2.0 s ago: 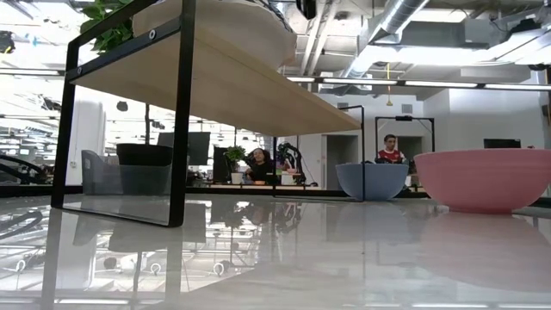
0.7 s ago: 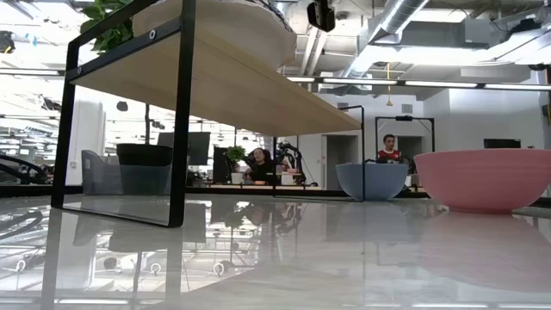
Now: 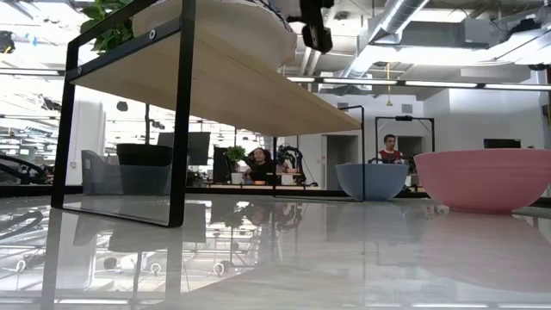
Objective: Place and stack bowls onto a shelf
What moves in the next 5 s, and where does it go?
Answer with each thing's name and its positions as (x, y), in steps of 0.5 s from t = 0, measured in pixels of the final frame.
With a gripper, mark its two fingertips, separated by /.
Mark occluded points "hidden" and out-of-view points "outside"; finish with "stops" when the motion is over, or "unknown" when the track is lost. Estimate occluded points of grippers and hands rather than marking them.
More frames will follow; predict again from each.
robot's right gripper: (263, 21)/(264, 24) (262, 23)/(267, 42) (300, 20)/(306, 42) (412, 81)/(416, 86) (460, 113)/(462, 121) (462, 139)/(462, 142) (464, 149)/(462, 150) (464, 149)/(463, 150) (459, 149)/(459, 150) (459, 150)/(459, 151) (477, 171)/(475, 170)

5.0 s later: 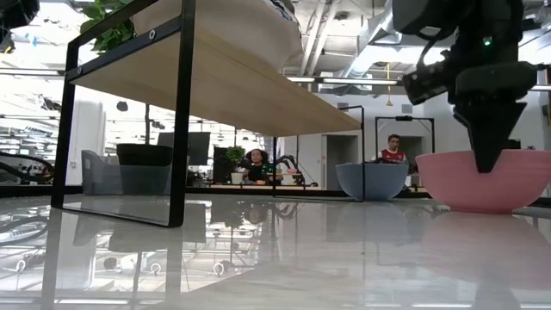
pink bowl: (486, 180) (464, 139) (360, 54) (317, 77) (310, 80) (305, 83) (303, 85) (301, 86) (300, 87) stops
robot's right gripper: (477, 171)/(475, 170) (461, 118)/(461, 118) (370, 41)/(369, 41) (341, 81)/(340, 81) (332, 87)/(330, 87) (327, 86)/(325, 86) (324, 84)/(312, 84) (327, 51)/(318, 55) (390, 99)/(381, 103) (393, 161)/(381, 158) (393, 185)/(386, 184)

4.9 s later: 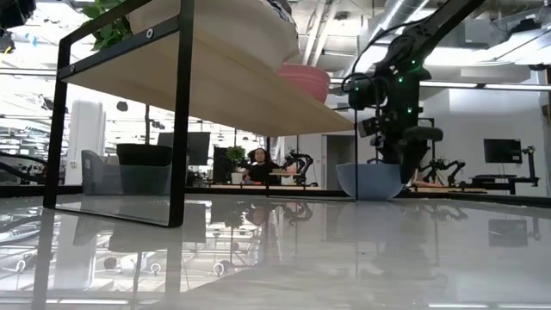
blue bowl: (372, 181) (388, 166) (385, 102) (349, 25) (317, 20) (307, 43) (306, 59) (302, 65) (298, 70) (297, 71) (297, 75)
robot's right gripper: (396, 185)/(386, 185) (392, 180)/(391, 180) (383, 107)/(383, 107) (343, 7)/(343, 7) (316, 6)/(316, 6) (310, 66)/(310, 66) (312, 68)/(309, 68) (310, 66)/(304, 65) (319, 42)/(312, 40) (319, 34)/(318, 37) (313, 58)/(312, 59)

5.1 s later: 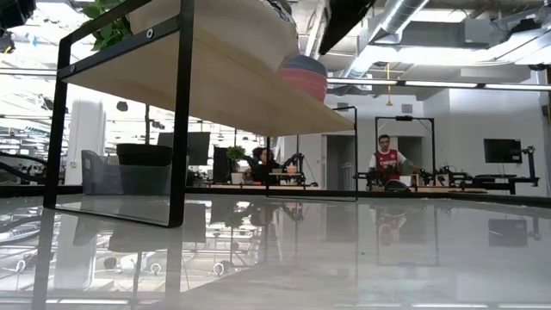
red bowl: hidden hidden hidden hidden hidden hidden (424, 24) (327, 14) (300, 42) (300, 55) (300, 69)
robot's left gripper: outside outside outside outside outside outside (86, 3)/outside (76, 10)/outside stops
robot's right gripper: (318, 55)/(317, 57) (435, 40)/(436, 45) outside outside outside outside (407, 40)/(408, 41) (328, 33)/(329, 34) (312, 73)/(313, 74) (313, 77)/(315, 78) (308, 73)/(315, 80)

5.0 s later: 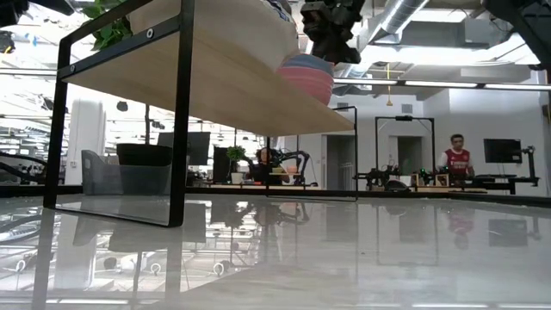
robot's right gripper: (308, 73)/(315, 80) (304, 54)/(308, 59) (299, 69)/(300, 70) (283, 57)/(284, 58) (285, 72)/(286, 73) (304, 59)/(305, 60) (323, 58)/(324, 59) (330, 56)/(331, 57) (384, 11)/(384, 19) outside/(547, 74) outside

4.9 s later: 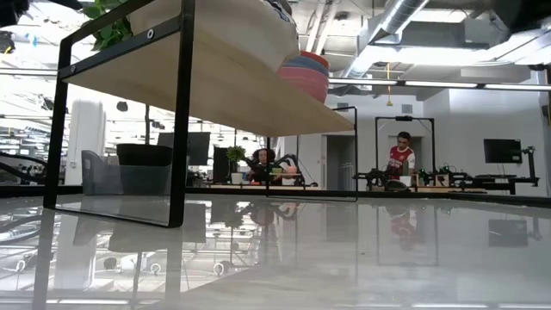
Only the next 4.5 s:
green bowl: hidden hidden hidden hidden hidden hidden (402, 3) (335, 7) (307, 33) (302, 53)
robot's right gripper: outside outside outside outside outside outside (431, 43)/(431, 44) (330, 31)/(331, 32) (310, 65)/(310, 65) (304, 78)/(305, 79)

